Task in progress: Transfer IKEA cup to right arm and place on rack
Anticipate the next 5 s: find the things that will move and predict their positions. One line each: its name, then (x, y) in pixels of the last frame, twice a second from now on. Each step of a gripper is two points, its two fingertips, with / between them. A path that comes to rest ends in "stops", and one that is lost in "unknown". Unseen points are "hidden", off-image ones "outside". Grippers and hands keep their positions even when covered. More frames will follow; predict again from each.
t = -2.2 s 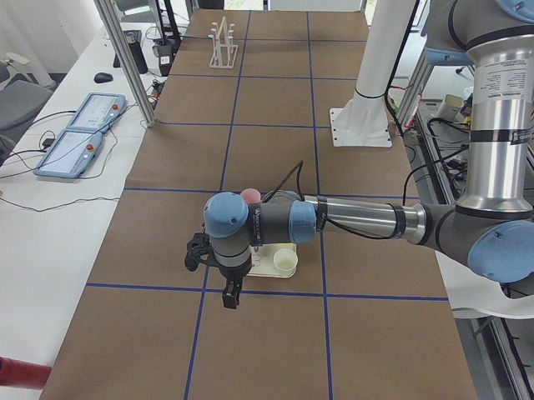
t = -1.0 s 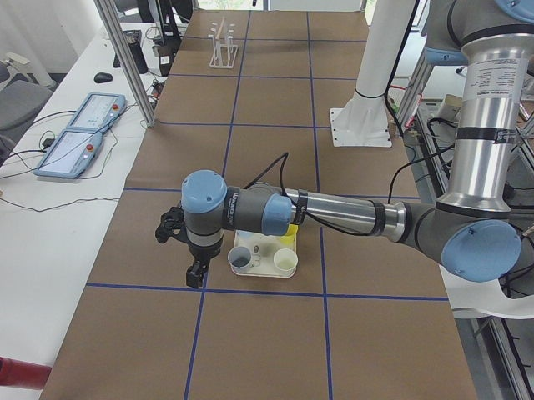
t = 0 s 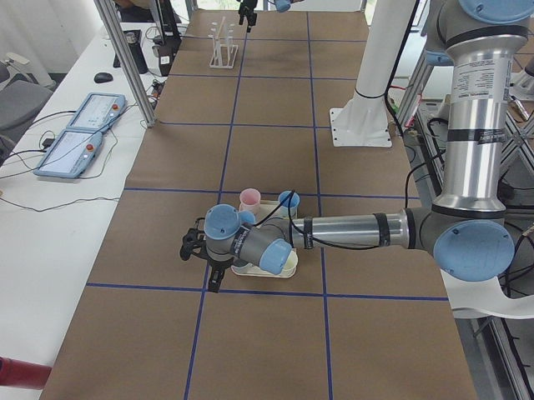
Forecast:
grey cup: (240, 260) (240, 260) (240, 260) (239, 258) (238, 256) (228, 251) (208, 233) hidden hidden hidden hidden
robot's left gripper: (217, 285)/(225, 259) (231, 276)/(234, 250) (235, 271)/(237, 257) (236, 268)/(237, 264) (235, 263)/(235, 262) (225, 258)/(225, 257) (197, 226)/(197, 225) (180, 158)/(180, 158) (200, 113)/(200, 113) (213, 92)/(213, 91) (222, 84)/(222, 84)
robot's right gripper: (249, 32)/(242, 25) (249, 41)/(241, 34) (250, 44)/(242, 37) (250, 44)/(242, 37) (248, 45)/(239, 37) (244, 46)/(234, 39) (238, 53)/(226, 46) (234, 63)/(220, 55) (237, 72)/(222, 63) (245, 81)/(228, 72) (250, 88)/(233, 79)

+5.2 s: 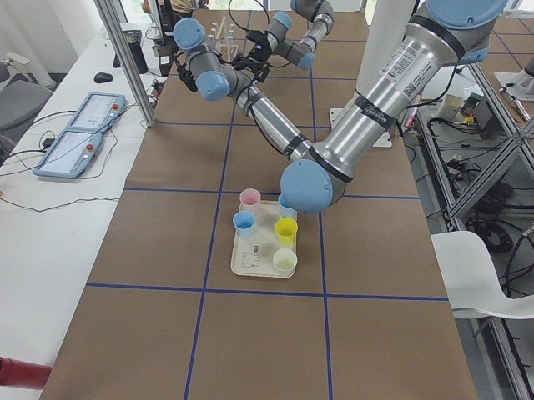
robot's left gripper: (227, 83)/(226, 82) (231, 82)/(230, 82) (235, 82)/(235, 81) (238, 81)/(238, 81) stops

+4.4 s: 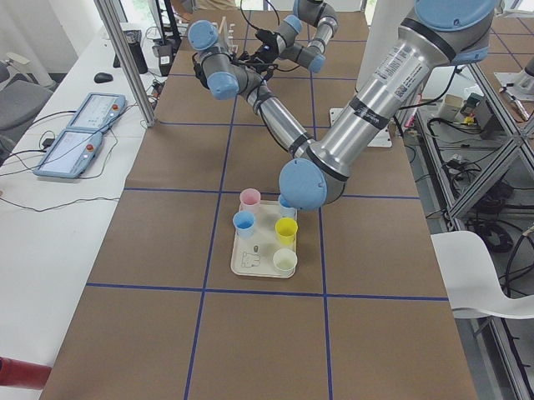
grey cup: hidden hidden hidden hidden hidden hidden (225, 44) (225, 25) (228, 14) (232, 8) (233, 10)
robot's left gripper: (241, 80)/(241, 80) (241, 80)/(241, 80) (241, 81)/(241, 80) (244, 87)/(236, 73) (241, 88)/(230, 69) (221, 97)/(213, 75) (206, 124)/(204, 102) (200, 147)/(200, 123) stops
robot's right gripper: (251, 87)/(236, 77) (250, 87)/(237, 79) (249, 87)/(237, 78) (249, 87)/(237, 78) (246, 86)/(235, 77) (236, 73)/(226, 62) (230, 57)/(221, 46) (231, 32)/(221, 21) (237, 4)/outside outside (237, 1)/(229, 6)

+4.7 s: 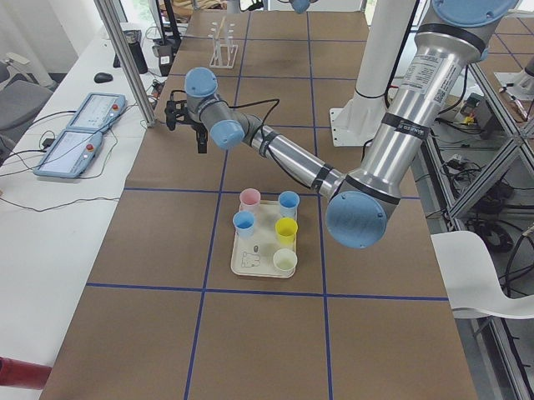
grey cup: (234, 6) (233, 13) (232, 20) (231, 27) (231, 29) (230, 31) (230, 33) stops
robot's right gripper: outside (237, 4)/(229, 9) (236, 11)/(228, 16) (235, 13)/(227, 18) (234, 15)/(226, 20) (233, 16)/(225, 21) (231, 20)/(224, 25) stops

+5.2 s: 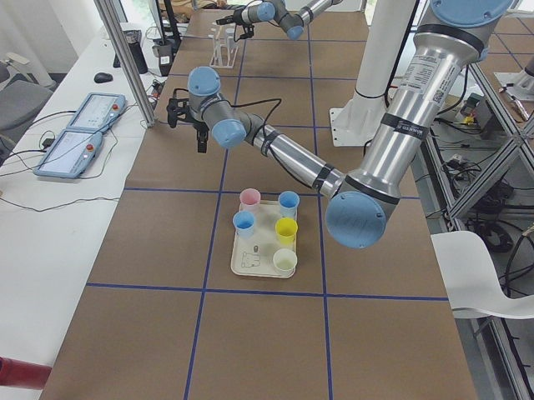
light blue cup: (244, 223) (244, 223) (244, 223) (244, 223) (244, 223) (244, 224) (246, 222) (241, 207) (221, 176) (202, 145) hidden
robot's left gripper: (202, 150)/(203, 127) (202, 169)/(210, 147) (210, 208)/(220, 186) (220, 229)/(228, 207) (233, 235)/(240, 215) (234, 239)/(240, 220) (243, 228)/(244, 225) (242, 224)/(242, 224) (219, 214)/(219, 214) (202, 157)/(202, 156) (204, 104)/(204, 103)
robot's right gripper: (228, 18)/(218, 22) (232, 28)/(220, 23) (236, 44)/(224, 30) (237, 53)/(228, 41) (239, 57)/(232, 46) (241, 59)/(233, 49) (242, 60)/(234, 49) (242, 60)/(234, 50) (240, 63)/(232, 52) (236, 64)/(227, 53) (231, 72)/(218, 62)

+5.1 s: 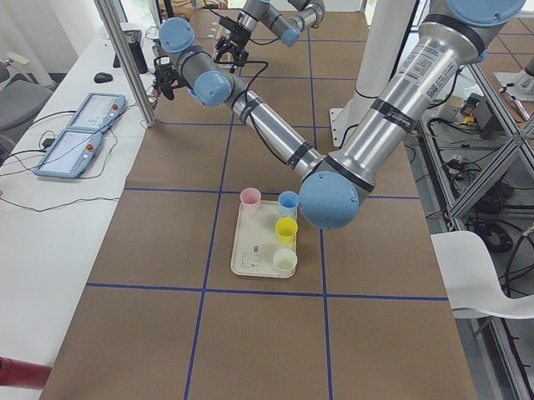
robot's left gripper: (205, 96)/(205, 96) (215, 81)/(214, 80) (226, 76)/(225, 75) (230, 76)/(230, 75) (233, 75)/(233, 74) (235, 76)/(235, 75) (236, 75)/(236, 75) (237, 75)/(237, 74) (238, 74)/(237, 73) (238, 73)/(237, 73) (239, 74)/(235, 67)
robot's right gripper: (232, 74)/(218, 64) (238, 85)/(222, 75) (241, 84)/(226, 74) (244, 83)/(228, 73) (245, 82)/(228, 72) (245, 81)/(228, 70) stops

